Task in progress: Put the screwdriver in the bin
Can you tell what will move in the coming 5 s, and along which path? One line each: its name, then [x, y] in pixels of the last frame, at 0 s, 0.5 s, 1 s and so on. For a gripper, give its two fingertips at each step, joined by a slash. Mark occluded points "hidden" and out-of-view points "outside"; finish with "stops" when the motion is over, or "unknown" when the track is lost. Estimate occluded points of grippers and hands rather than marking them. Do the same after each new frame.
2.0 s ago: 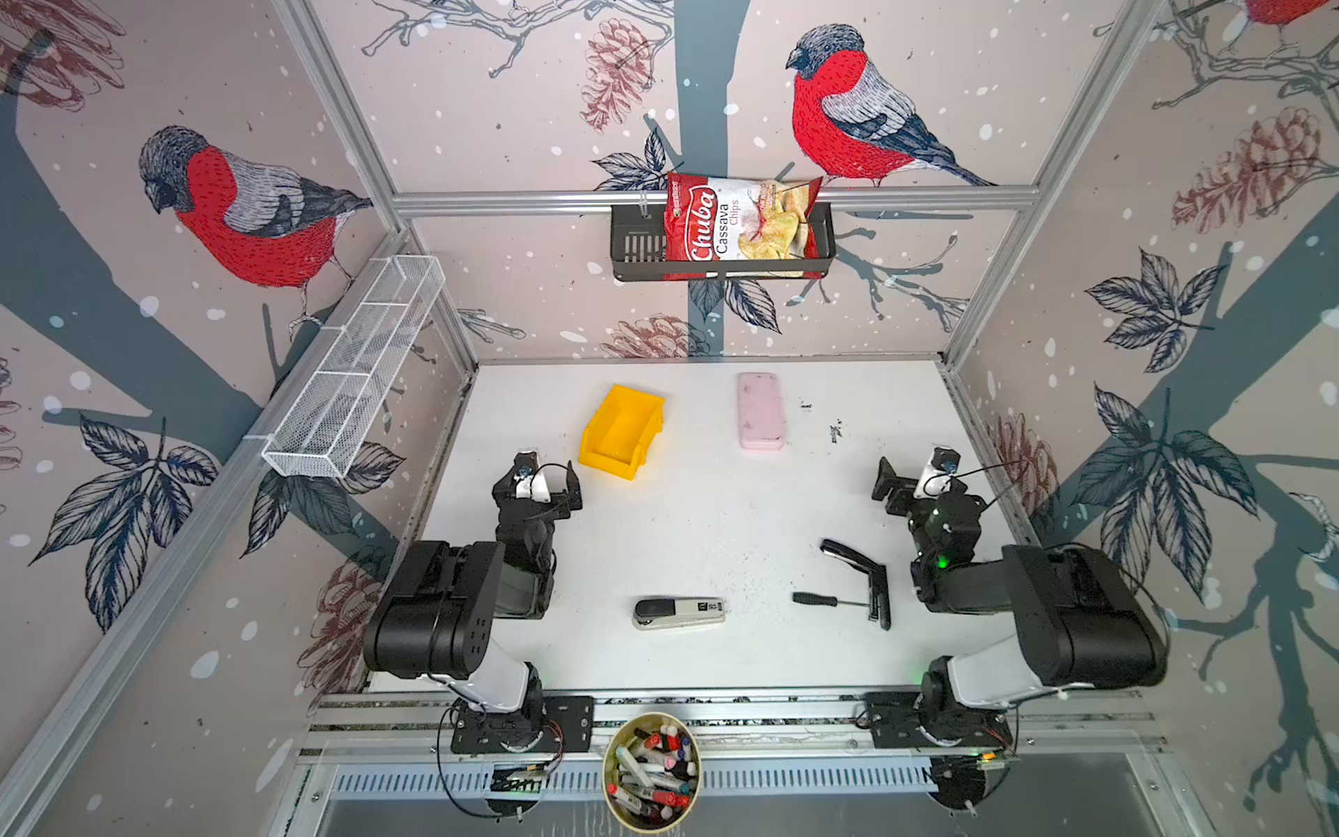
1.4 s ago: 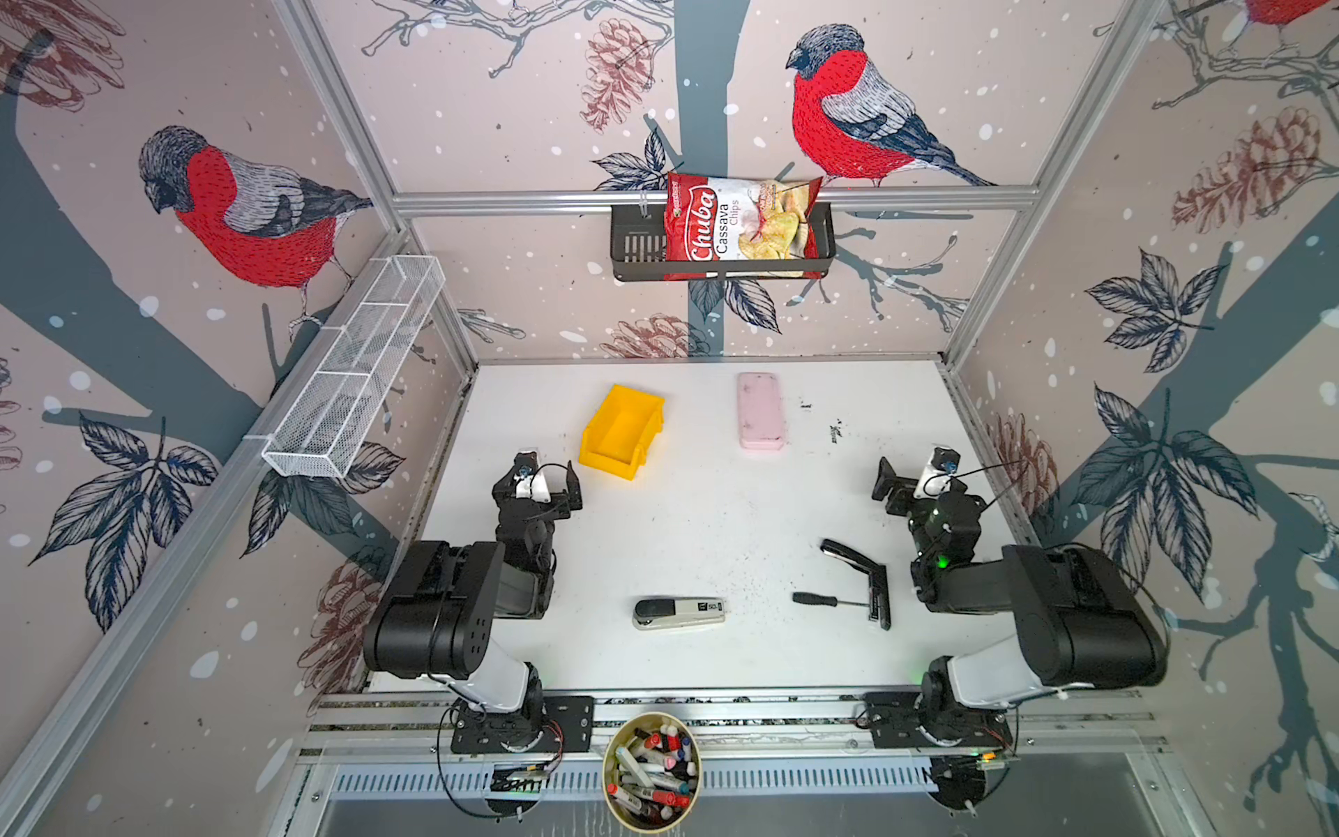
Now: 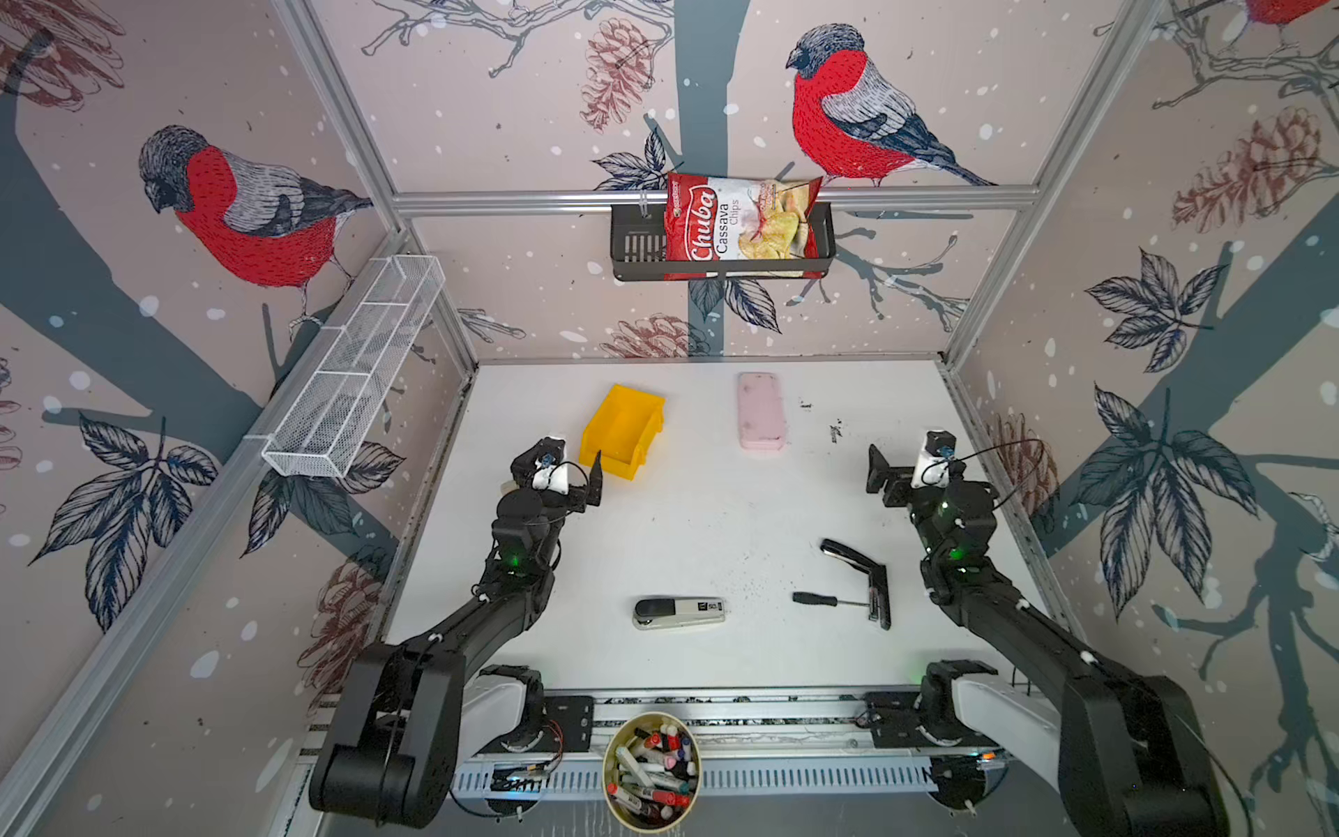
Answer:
black-handled screwdriver: [829, 601] [829, 601] [829, 601] [829, 601] [829, 601] [829, 601] [825, 583] [798, 549] [759, 533] [732, 531] [722, 534]
robot's left gripper: [545, 442]/[599, 453] [614, 450]/[658, 487] [668, 481]/[697, 532] [676, 494]/[700, 547] [672, 501]/[695, 554] [669, 505]/[692, 559] [670, 502]/[694, 555] [695, 495]/[718, 547] [712, 508]/[725, 542] [715, 513]/[726, 541] [718, 520]/[726, 542]
robot's right gripper: [872, 448]/[927, 447] [827, 495]/[869, 457] [842, 585]/[852, 536] [835, 613]/[835, 580] [834, 614]/[835, 591] [829, 604]/[830, 595] [827, 592]/[827, 585] [797, 550]/[798, 542] [758, 528]/[758, 520] [740, 534]/[740, 527] [738, 535]/[737, 528]

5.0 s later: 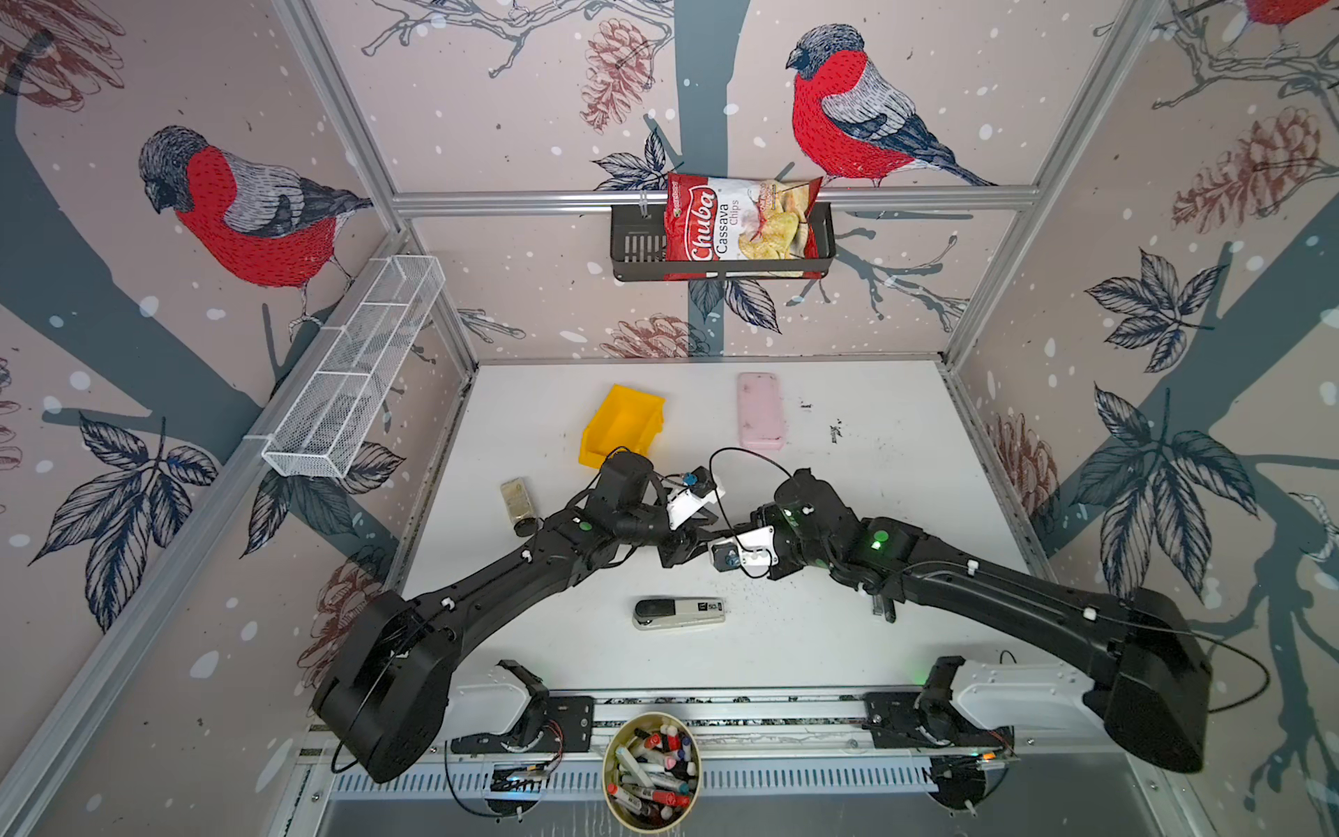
black-handled screwdriver: [722, 534] [720, 534] [718, 531] [713, 518] [693, 483] [646, 453] [610, 430] [609, 427] hidden hidden [632, 450]
robot's left gripper: [718, 520]/[726, 542] [720, 526]/[726, 541] [725, 531]/[728, 538] [719, 517]/[723, 526] [679, 492]/[685, 499] [635, 466]/[643, 468] [606, 436]/[614, 436] [610, 432]/[617, 430] [615, 431]/[622, 427] [619, 438]/[625, 434] [612, 437]/[630, 424]
robot's right gripper: [738, 535]/[737, 528] [738, 533]/[736, 525] [737, 532]/[735, 525] [734, 550]/[730, 490] [721, 533]/[733, 472] [693, 515]/[717, 457] [685, 512]/[710, 455] [692, 516]/[718, 459] [700, 516]/[727, 460] stops

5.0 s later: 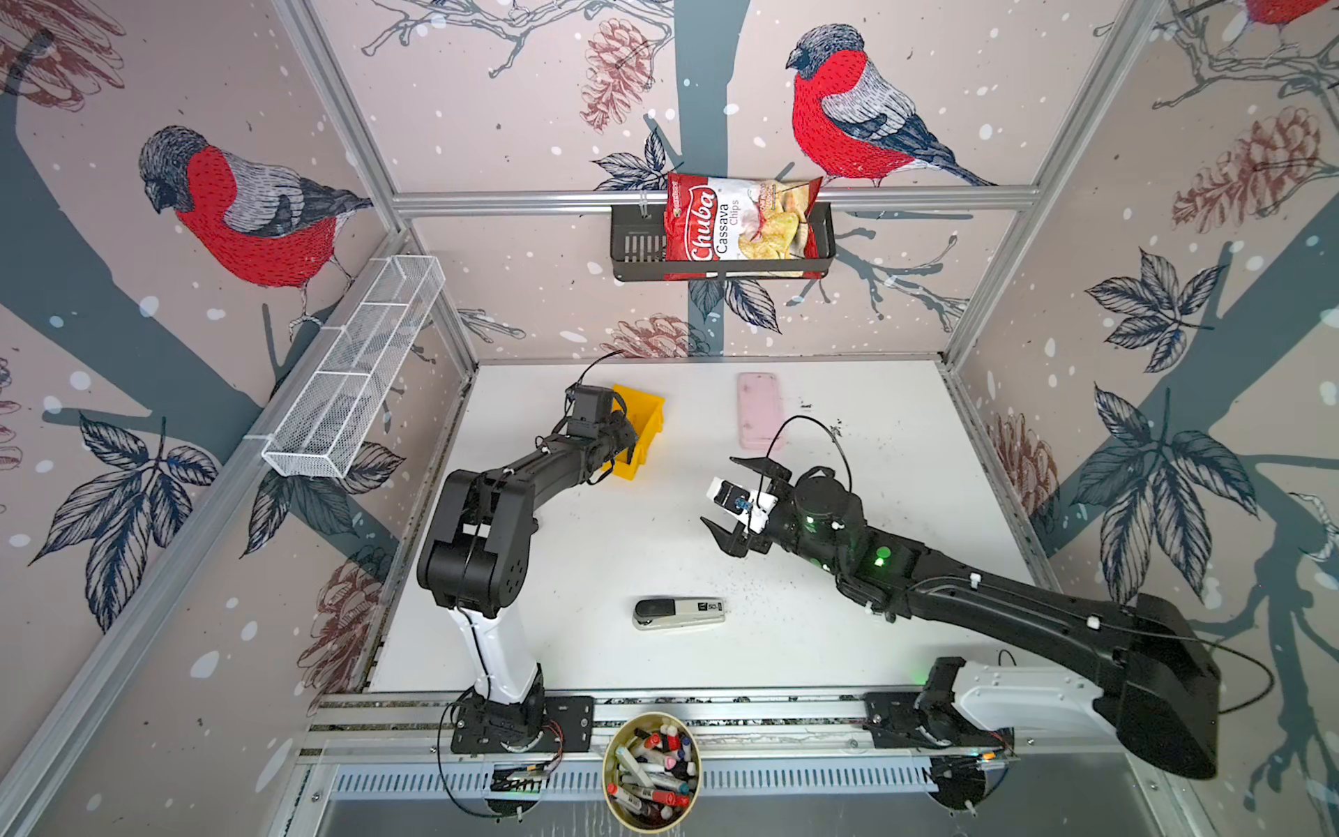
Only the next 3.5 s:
robot's left gripper: [612, 437]/[630, 425] [593, 431]/[629, 415] [574, 444]/[624, 445] [546, 473]/[599, 475] [528, 481]/[581, 479] [514, 476]/[567, 470] stops
robot's right gripper: [704, 516]/[731, 461] [711, 508]/[743, 454] [767, 479]/[812, 440] [850, 475]/[905, 464] [890, 485]/[944, 489] [880, 472]/[931, 476] stops

